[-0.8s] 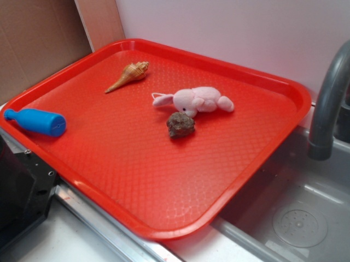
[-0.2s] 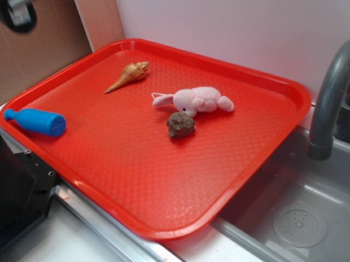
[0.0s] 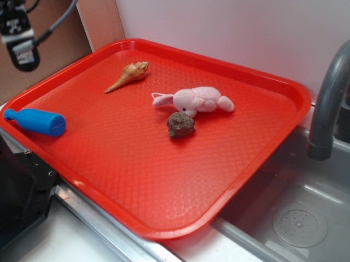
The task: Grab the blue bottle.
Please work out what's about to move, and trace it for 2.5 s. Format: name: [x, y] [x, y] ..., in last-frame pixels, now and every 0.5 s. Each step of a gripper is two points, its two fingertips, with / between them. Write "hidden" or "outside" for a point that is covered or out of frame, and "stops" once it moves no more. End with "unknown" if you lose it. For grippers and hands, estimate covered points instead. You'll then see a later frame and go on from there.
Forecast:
blue plastic bottle: [38, 122] [38, 122] [47, 117] [51, 107] [50, 38] [64, 1]
robot's right gripper: [25, 45]/[35, 62] [39, 82]/[31, 106] [50, 114]/[44, 138] [59, 118]/[58, 137] [58, 44]/[74, 59] [76, 7]/[104, 13]

